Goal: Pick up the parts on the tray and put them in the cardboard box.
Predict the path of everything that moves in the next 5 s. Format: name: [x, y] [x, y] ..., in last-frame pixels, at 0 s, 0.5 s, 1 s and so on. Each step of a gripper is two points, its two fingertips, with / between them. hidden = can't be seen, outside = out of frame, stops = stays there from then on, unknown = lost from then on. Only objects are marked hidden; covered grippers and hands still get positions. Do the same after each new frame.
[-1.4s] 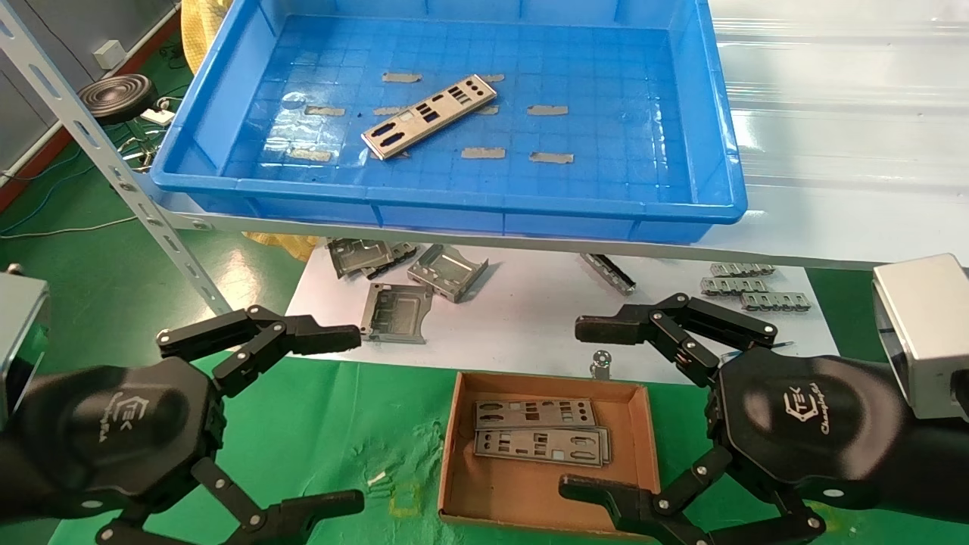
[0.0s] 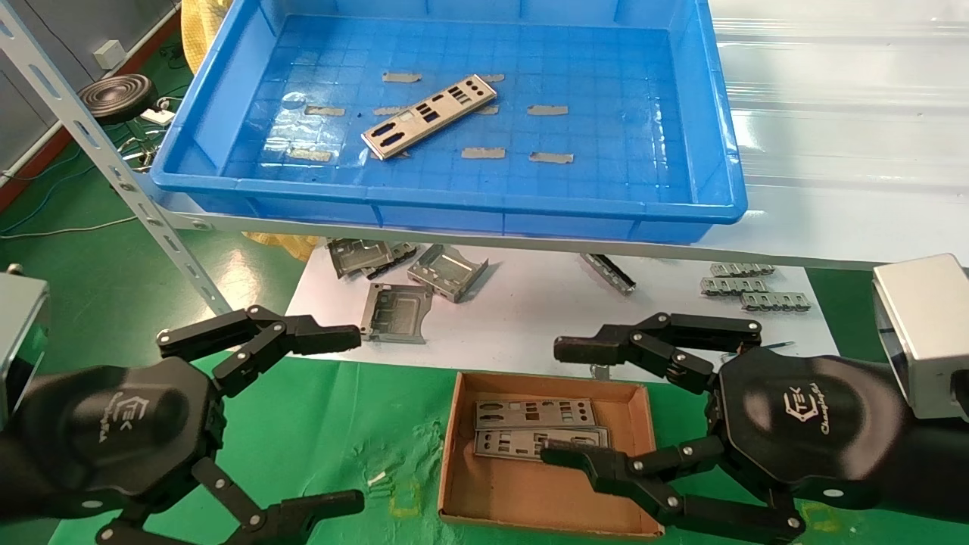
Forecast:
robot's left gripper: [351, 486]/[350, 355] [351, 486]/[350, 355] [357, 463]/[353, 335] [434, 230]/[404, 146] [492, 115]/[450, 67] [489, 136]/[451, 89] [486, 135]/[448, 88] [483, 130]/[444, 85] [479, 129]/[449, 93] [474, 119]/[457, 100] [476, 110]/[461, 93]
robot's right gripper: [554, 465]/[559, 351] [543, 428]/[546, 378] [542, 408]/[542, 397] [542, 406]/[542, 398] [542, 406]/[542, 398] [542, 410]/[543, 394] [545, 437]/[549, 372] [558, 474]/[564, 346] [569, 492]/[574, 335] stops

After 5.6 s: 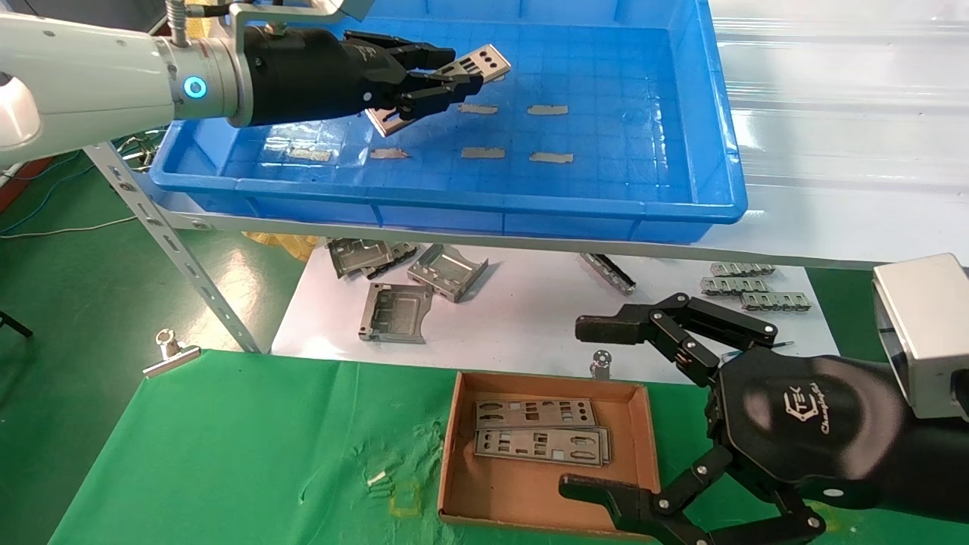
silver metal I/O shield plate: [438, 89] [438, 101] [438, 111] [438, 118] stops
silver metal I/O shield plate: [438, 92] [438, 104] [438, 114] [438, 121] stops
robot's left gripper: [477, 81]/[461, 63] [474, 78]/[458, 60] [477, 104]/[461, 86] [479, 103]/[455, 77] [478, 109]/[458, 86] [471, 87]/[462, 78] [471, 92]/[469, 88] [471, 109]/[462, 96] [471, 116]/[445, 83] [473, 122]/[438, 79] [474, 117]/[446, 83]

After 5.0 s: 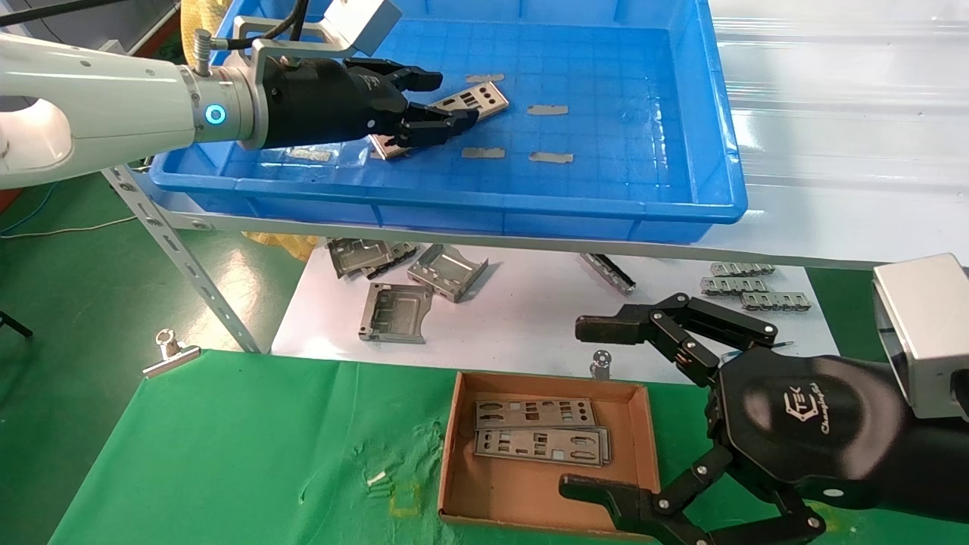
silver metal I/O shield plate: [439, 120] [442, 118] [443, 104] [444, 72] [462, 112] [499, 296] [536, 398] [540, 429] stops
robot's left gripper: [474, 117]/[446, 83] [476, 111]/[461, 92] [478, 93]/[464, 76] [477, 52]/[461, 34] [488, 96]/[477, 72] [515, 320]/[511, 291] [571, 445]/[568, 418] [571, 441]/[568, 415] [571, 441]/[566, 401] [557, 448]/[542, 382] [542, 445]/[525, 369]

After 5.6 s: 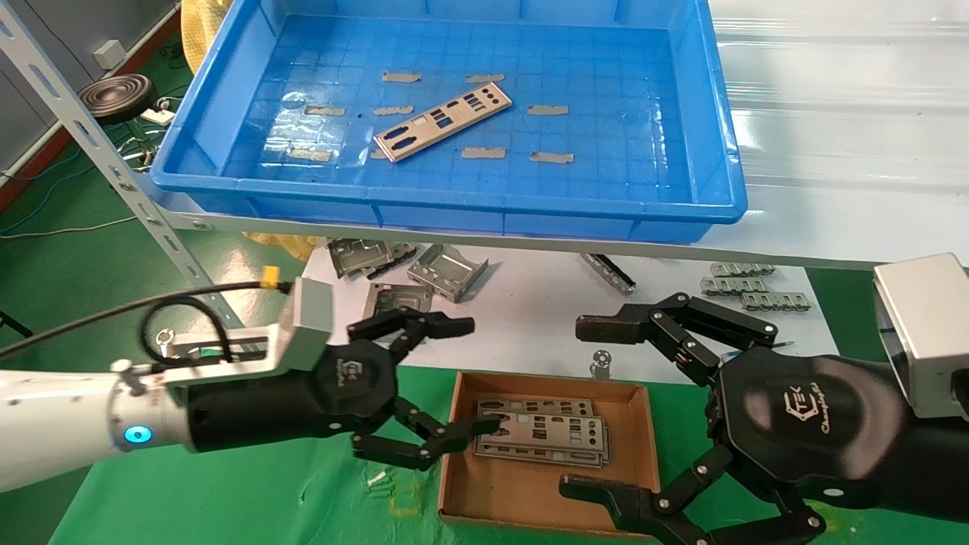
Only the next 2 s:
robot's left gripper: [490, 415]/[471, 336] [437, 411]/[422, 322] [383, 441]/[375, 331] [346, 495]/[347, 359] [347, 492]/[348, 358]

